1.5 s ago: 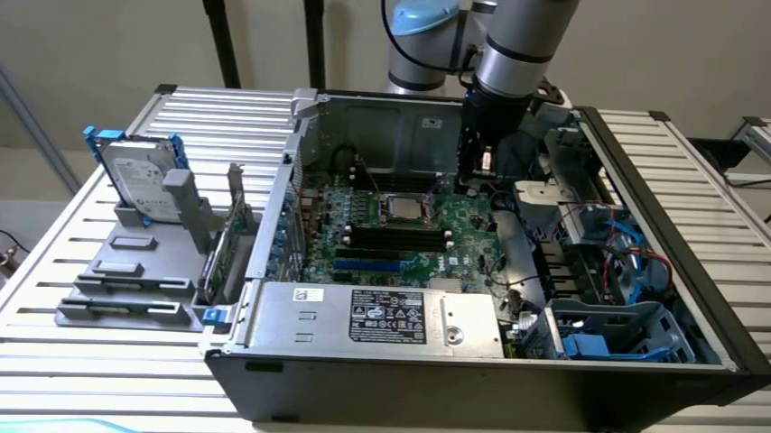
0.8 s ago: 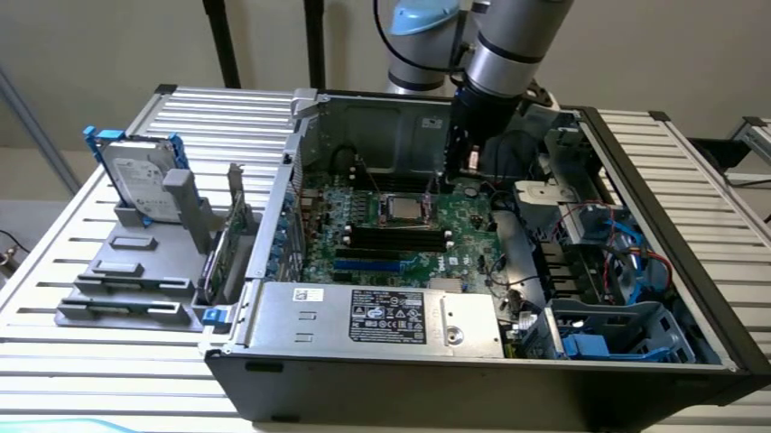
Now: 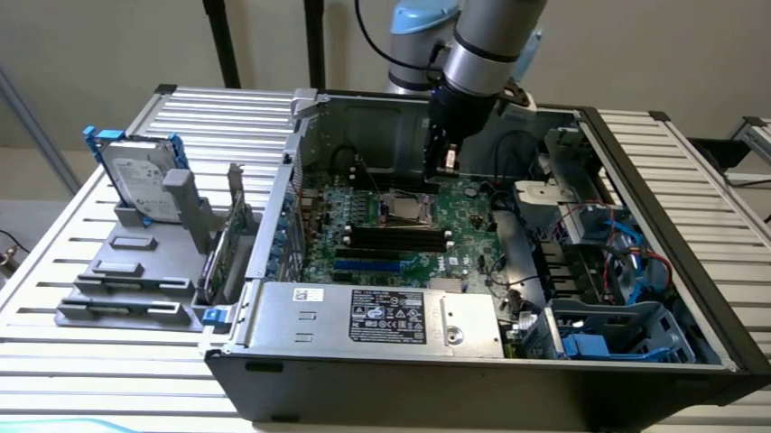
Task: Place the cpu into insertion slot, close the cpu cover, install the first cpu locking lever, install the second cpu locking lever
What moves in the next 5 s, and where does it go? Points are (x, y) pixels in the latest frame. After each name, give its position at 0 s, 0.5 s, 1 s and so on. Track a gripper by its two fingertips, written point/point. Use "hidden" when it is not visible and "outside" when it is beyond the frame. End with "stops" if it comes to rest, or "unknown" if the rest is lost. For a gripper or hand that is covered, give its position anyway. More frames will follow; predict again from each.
gripper: (424, 192)/(424, 192) (408, 193)/(408, 192) (393, 194)/(393, 194) (385, 196)/(385, 196) (384, 200)/(384, 200) (384, 204)/(384, 204) (383, 209)/(383, 209) (383, 213)/(383, 213) (383, 214)/(383, 214) (383, 208)/(383, 207) (375, 202)/(375, 202)

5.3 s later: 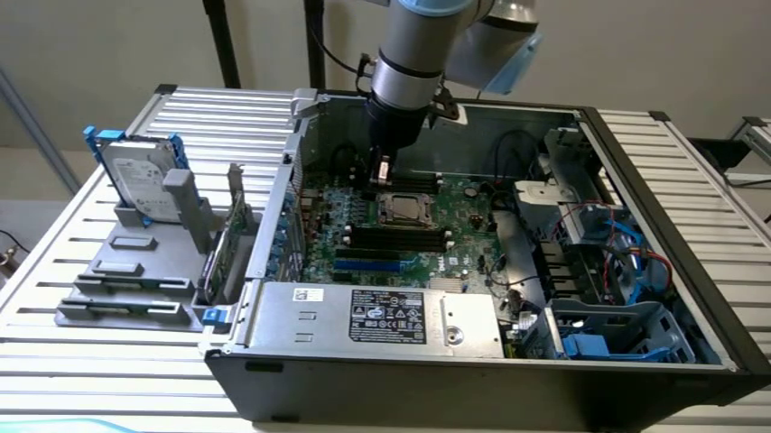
gripper: (368, 201)/(368, 201) (368, 201)/(368, 201) (368, 201)/(368, 201) (368, 201)/(368, 201) (366, 201)/(366, 201) (362, 200)/(362, 200) (359, 197)/(359, 197) (359, 193)/(359, 193) (359, 189)/(359, 189) (358, 185)/(358, 185) (357, 181)/(357, 181)

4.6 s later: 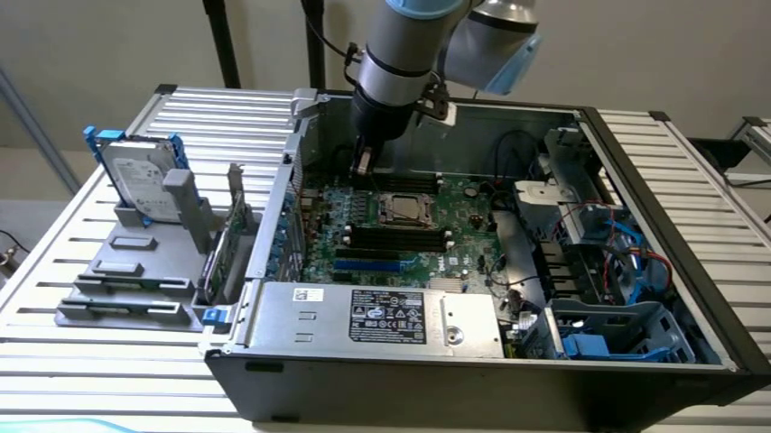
metal cpu locking lever: (370, 177) (370, 177) (370, 177) (370, 177) (370, 177) (370, 177) (371, 176) (375, 175) (383, 176) (396, 180) (396, 180)
gripper: (358, 184)/(358, 184) (357, 181)/(357, 180) (356, 177)/(356, 177) (355, 173)/(355, 173) (355, 170)/(355, 169) (355, 165)/(355, 165) (357, 163)/(357, 163) (364, 162)/(365, 162) (375, 162)/(375, 162) (389, 163)/(389, 162) (391, 163)/(391, 163)

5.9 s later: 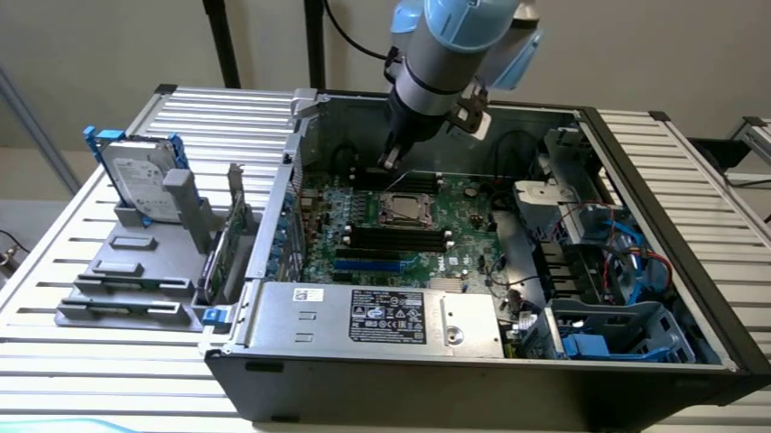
gripper: (389, 169)/(389, 169) (385, 173)/(385, 173) (385, 177)/(386, 177) (385, 184)/(385, 183) (385, 188)/(385, 188) (385, 191)/(385, 190) (385, 191)/(385, 190) (386, 191)/(386, 191) (389, 191)/(389, 191) (394, 191)/(394, 191) (398, 192)/(399, 191)

